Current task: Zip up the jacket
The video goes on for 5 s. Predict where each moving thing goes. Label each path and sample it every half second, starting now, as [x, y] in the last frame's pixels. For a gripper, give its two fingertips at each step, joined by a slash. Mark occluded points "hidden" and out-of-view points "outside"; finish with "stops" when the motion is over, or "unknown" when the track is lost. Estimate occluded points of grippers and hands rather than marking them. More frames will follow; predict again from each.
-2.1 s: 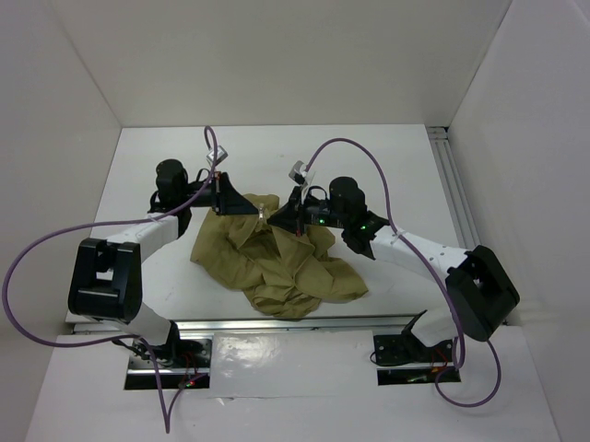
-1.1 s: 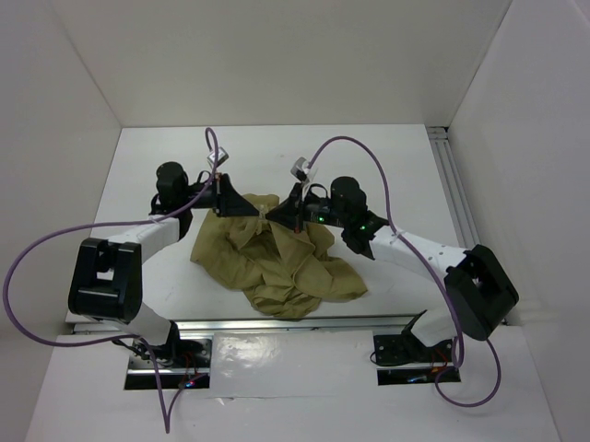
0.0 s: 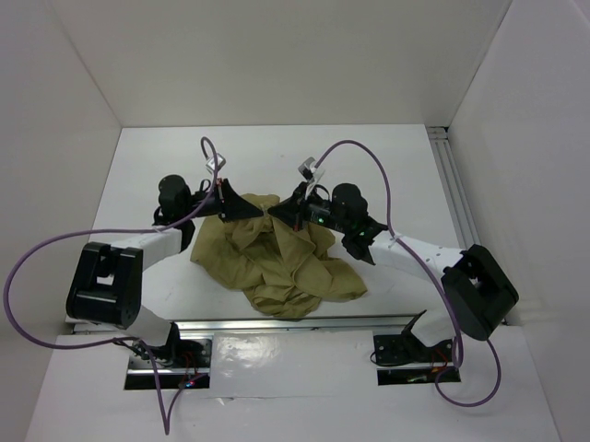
robot's right gripper: [268, 210]/[268, 210] [267, 211]/[267, 211] [264, 209]/[264, 209] [265, 208]/[265, 208] [265, 213]/[265, 213] [261, 212]/[267, 207] [258, 209]/[267, 202] [270, 195]/[282, 188] [274, 214]/[281, 206] [271, 218]/[277, 211] [271, 213]/[274, 209]

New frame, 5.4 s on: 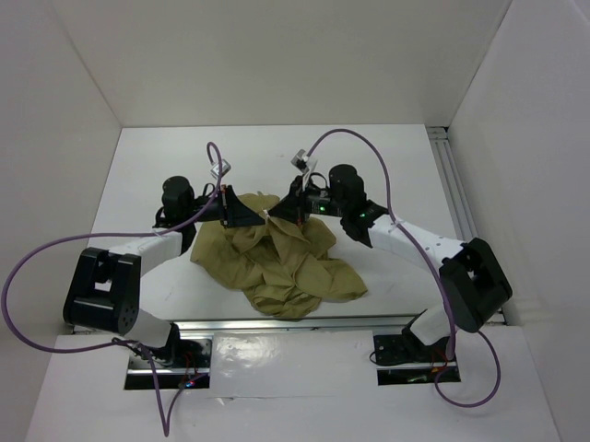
robot's left gripper: [265, 220]/[265, 220] [264, 219]/[264, 219] [264, 214]/[264, 214] [271, 190]/[271, 190] [270, 191]/[270, 191] [278, 184]/[278, 184] [274, 192]/[274, 192] [272, 200]/[272, 200] [272, 201]/[272, 201] [264, 203]/[272, 210] [249, 178]/[258, 184]
robot's right gripper: [269, 212]/[269, 212] [267, 208]/[267, 208] [267, 201]/[267, 201] [274, 179]/[274, 179] [272, 182]/[272, 182] [276, 182]/[276, 182] [276, 187]/[276, 187] [276, 186]/[276, 186] [275, 185]/[275, 185] stops

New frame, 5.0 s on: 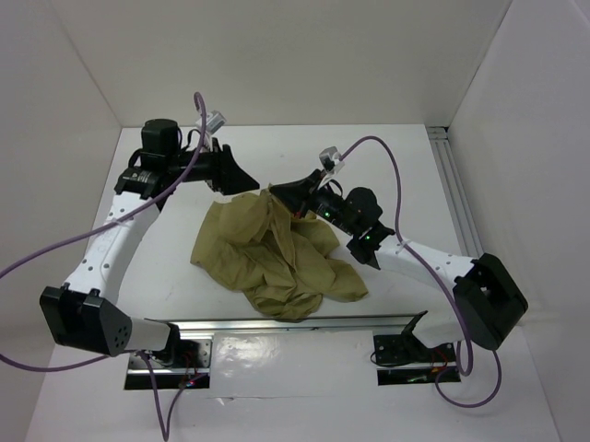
robot's left gripper: [250, 177]/[259, 184] [261, 179]/[267, 183] [267, 182]/[269, 183] [270, 182]/[270, 182] [269, 185]/[269, 186] [269, 186]/[269, 187] [268, 190]/[269, 190] [268, 190]/[268, 190] [263, 189]/[264, 189] [260, 185]/[260, 185] [260, 183]/[260, 183]
robot's right gripper: [271, 187]/[271, 187] [270, 186]/[270, 186] [270, 185]/[270, 185] [270, 185]/[270, 185] [269, 187]/[269, 187] [269, 188]/[269, 188] [269, 187]/[269, 187] [269, 187]/[269, 187] [272, 184]/[284, 176] [271, 200]/[279, 195] [261, 213]/[270, 209]

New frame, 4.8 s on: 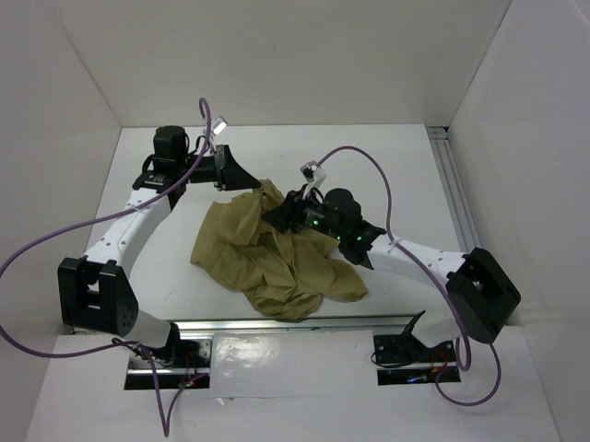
robot's right gripper: [262, 215]/[270, 211] [263, 207]/[267, 205] [266, 203]/[266, 203] [268, 207]/[268, 207] [271, 221]/[272, 221] [262, 209]/[270, 206] [255, 202]/[261, 200] [261, 199]/[264, 198] [260, 201]/[263, 200] [261, 202]/[261, 202] [267, 206]/[267, 206]

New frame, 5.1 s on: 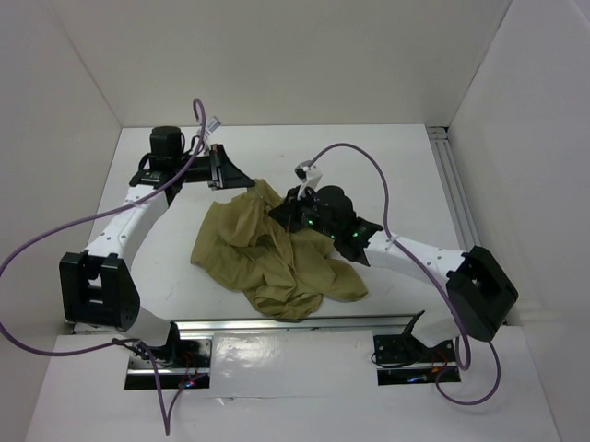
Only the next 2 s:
olive green jacket: [274, 253] [267, 242] [261, 226] [246, 201] [261, 198]
robot's left gripper: [254, 182]/[254, 182] [236, 142]/[236, 142] [199, 100]/[199, 100] [152, 96]/[152, 96] [152, 134]/[152, 134]
robot's right gripper: [269, 213]/[269, 213] [274, 221]/[274, 221] [309, 218]/[309, 218] [336, 217]/[336, 217] [356, 157]/[356, 157]

